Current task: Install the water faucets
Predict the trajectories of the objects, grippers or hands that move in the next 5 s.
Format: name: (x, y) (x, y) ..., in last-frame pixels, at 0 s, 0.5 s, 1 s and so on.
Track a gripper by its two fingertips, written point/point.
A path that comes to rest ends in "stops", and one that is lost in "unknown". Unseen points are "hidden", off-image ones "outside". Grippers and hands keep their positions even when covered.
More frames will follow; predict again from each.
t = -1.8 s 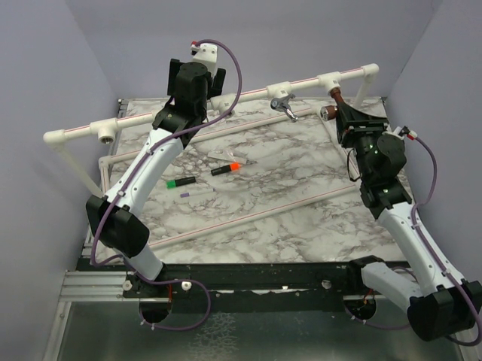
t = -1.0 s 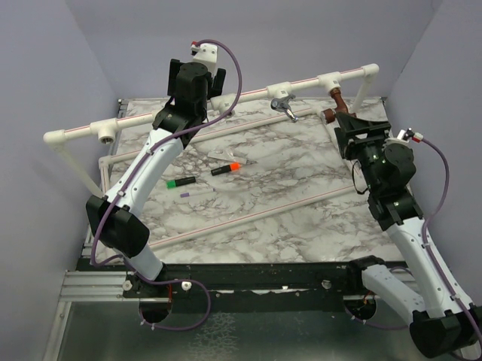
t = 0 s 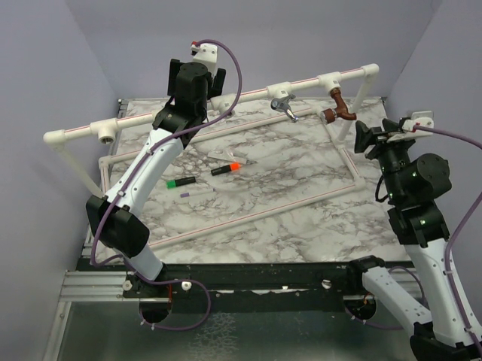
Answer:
robot's right gripper: (359, 121)/(382, 118) (351, 126)/(372, 111) (344, 127)/(355, 109) (345, 114)/(349, 100) (342, 110)/(345, 101) (340, 110)/(343, 105) (335, 110)/(343, 105) (333, 108)/(343, 107) (336, 107)/(343, 111) (340, 105)/(341, 113) (344, 102)/(344, 116)

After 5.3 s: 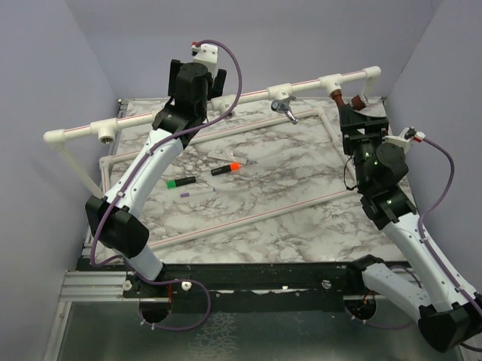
robot's right gripper: (341, 106)/(343, 122) (341, 123)/(350, 137) (345, 131)/(369, 133) (353, 133)/(377, 119) (361, 125)/(370, 108) (348, 121)/(348, 104) (347, 117)/(347, 104) (349, 114)/(350, 110) (344, 116)/(348, 111) (338, 113)/(345, 110) (338, 111)/(345, 111)

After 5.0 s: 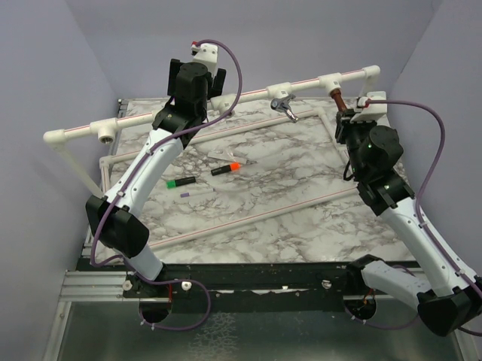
robot's right gripper: (338, 111)/(345, 111) (338, 110)/(344, 112) (339, 107)/(341, 112) (338, 103)/(343, 113) (326, 105)/(345, 115) (323, 114)/(348, 118) (332, 108)/(353, 113) (329, 110)/(341, 113) (335, 111)/(338, 112) (335, 105)/(334, 108) (338, 102)/(333, 109)

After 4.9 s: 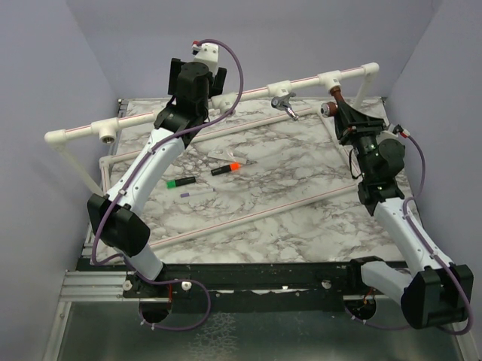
brown faucet: (337, 105) (342, 106) (342, 106) (342, 106) (342, 106) (342, 106) (343, 106) (346, 105) stops
robot's right gripper: (337, 103)/(334, 107) (332, 109)/(324, 123) (328, 123)/(335, 133) (342, 131)/(366, 126) (340, 137)/(363, 123) (341, 124)/(361, 109) (341, 112)/(356, 102) (343, 108)/(350, 104) (343, 107)/(351, 105) (345, 106)/(350, 108) (343, 106)/(343, 110)

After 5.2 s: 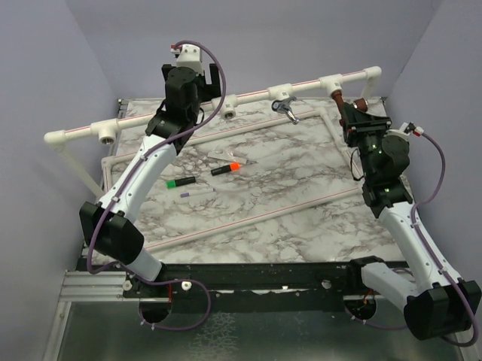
robot's right gripper: (343, 105)/(341, 110) (336, 106)/(332, 117) (337, 119)/(340, 133) (344, 126)/(367, 127) (347, 129)/(371, 115) (348, 121)/(364, 103) (343, 109)/(351, 96) (346, 106)/(348, 102) (340, 109)/(346, 105) (337, 107)/(345, 105) (338, 105)/(347, 105)

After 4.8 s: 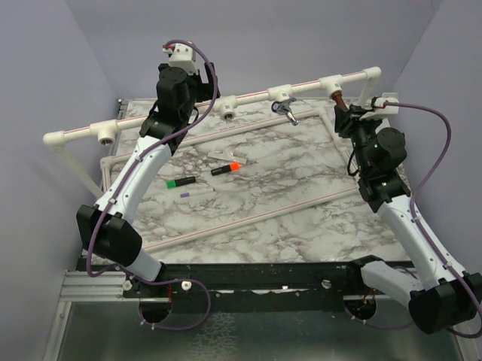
robot's left gripper: (186, 79)/(215, 79) (187, 80)/(215, 80) (187, 80)/(215, 80) (187, 80)/(216, 80) (187, 79)/(216, 79) (187, 80)/(216, 80) (187, 80)/(216, 80) (190, 81)/(218, 81) (196, 51)/(226, 55) (207, 69)/(233, 78) (214, 98)/(240, 111)
robot's right gripper: (337, 105)/(347, 105) (333, 104)/(349, 104) (335, 107)/(362, 99) (336, 113)/(354, 108) (342, 111)/(349, 109) (339, 112)/(348, 110) (331, 112)/(360, 108) (340, 127)/(373, 124) (332, 169)/(360, 171) (324, 174)/(350, 176) (329, 176)/(355, 178)

